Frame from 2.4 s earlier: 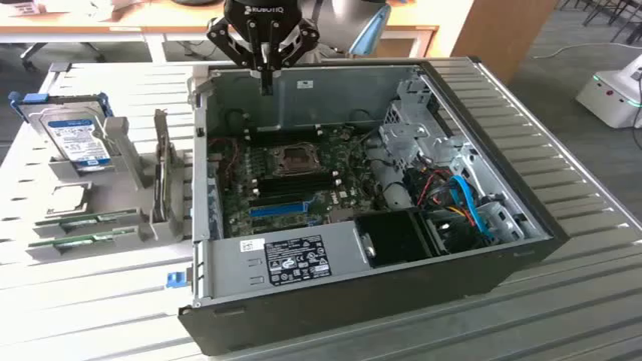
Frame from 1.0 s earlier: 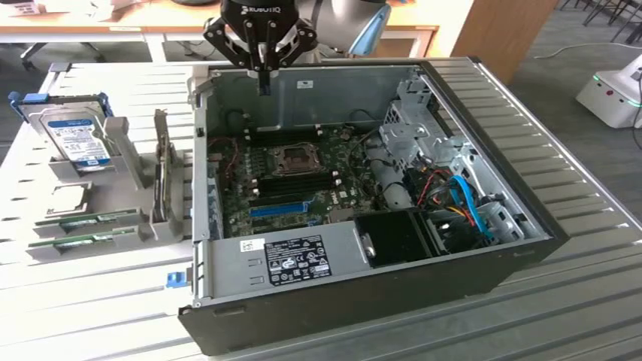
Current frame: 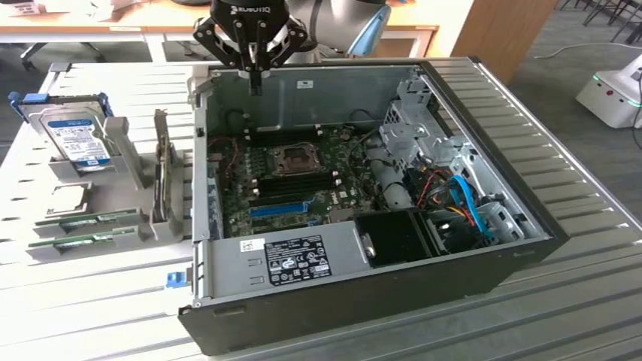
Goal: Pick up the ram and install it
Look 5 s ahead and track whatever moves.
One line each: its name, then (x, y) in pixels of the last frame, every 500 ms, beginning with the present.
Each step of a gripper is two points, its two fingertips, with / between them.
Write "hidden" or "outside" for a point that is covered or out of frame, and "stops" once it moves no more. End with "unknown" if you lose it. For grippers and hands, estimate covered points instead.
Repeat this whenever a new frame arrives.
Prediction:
black two-finger gripper: (254, 95)/(260, 95) (249, 95)/(256, 95) (246, 95)/(252, 95) (243, 95)/(249, 95) (239, 95)/(245, 95) (235, 96)/(241, 96) (232, 96)/(238, 96) (228, 96)/(234, 96) (225, 97)/(231, 97) (222, 97)/(228, 97) (217, 97)/(223, 97)

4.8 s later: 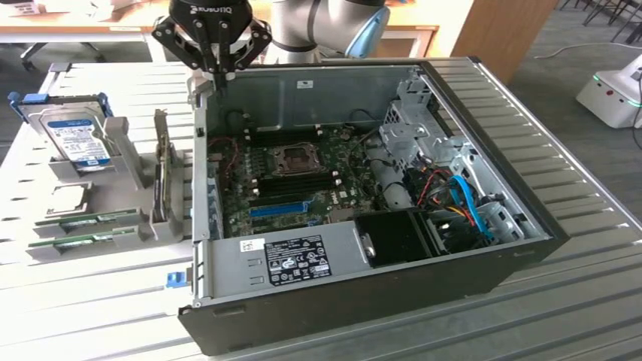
black two-finger gripper: (220, 97)/(226, 97) (214, 97)/(220, 97) (209, 98)/(215, 98) (205, 98)/(211, 98) (200, 98)/(206, 98) (197, 99)/(203, 98) (193, 99)/(199, 99) (189, 99)/(195, 99) (188, 99)/(195, 99) (186, 99)/(193, 99) (183, 99)/(190, 99)

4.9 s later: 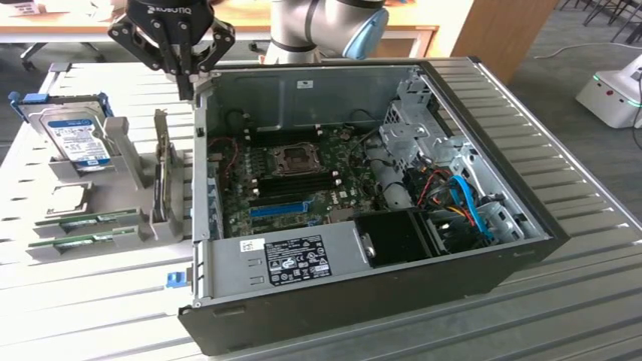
black two-finger gripper: (184, 99)/(191, 99) (179, 100)/(186, 99) (175, 100)/(182, 100) (171, 100)/(178, 100) (167, 101)/(174, 101) (163, 101)/(170, 101) (159, 101)/(167, 101) (154, 102)/(161, 101) (148, 102)/(155, 101) (143, 102)/(150, 101) (137, 102)/(144, 102)

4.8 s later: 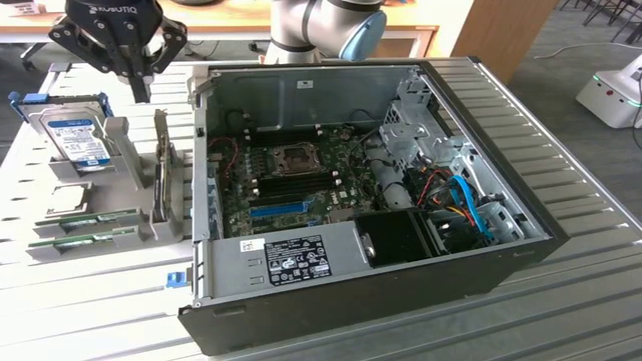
black two-finger gripper: (139, 102)/(146, 101) (134, 103)/(142, 102) (129, 103)/(137, 102) (125, 103)/(133, 103) (120, 104)/(128, 103) (116, 104)/(124, 103) (112, 104)/(120, 104) (107, 104)/(115, 104) (102, 105)/(110, 104) (95, 105)/(103, 105) (88, 105)/(96, 105)

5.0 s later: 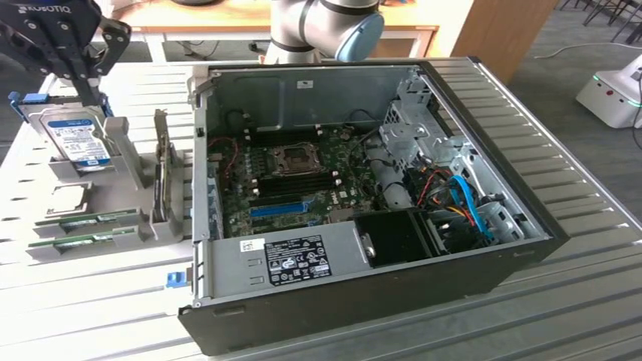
black two-finger gripper: (88, 105)/(96, 105) (79, 106)/(87, 105) (70, 107)/(78, 106) (61, 107)/(69, 106) (51, 107)/(60, 107) (45, 108)/(54, 107) (42, 108)/(51, 107) (40, 108)/(49, 107) (38, 109)/(47, 108) stops

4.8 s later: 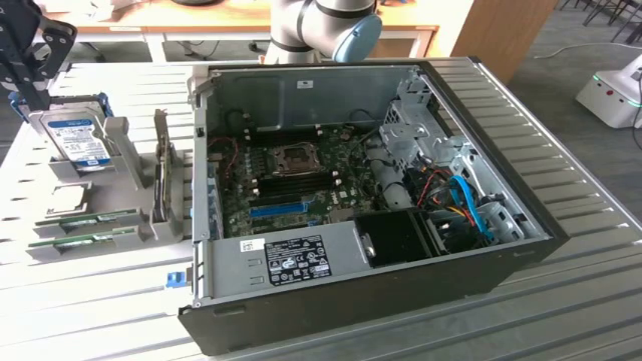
black two-finger gripper: (35, 110)/(44, 109) (34, 111)/(43, 110) (34, 111)/(43, 110) (34, 111)/(43, 110) (34, 113)/(43, 112) (33, 114)/(42, 113) (33, 115)/(42, 114) (32, 116)/(41, 115) (31, 119)/(40, 118) (30, 121)/(39, 120) (29, 123)/(38, 122)

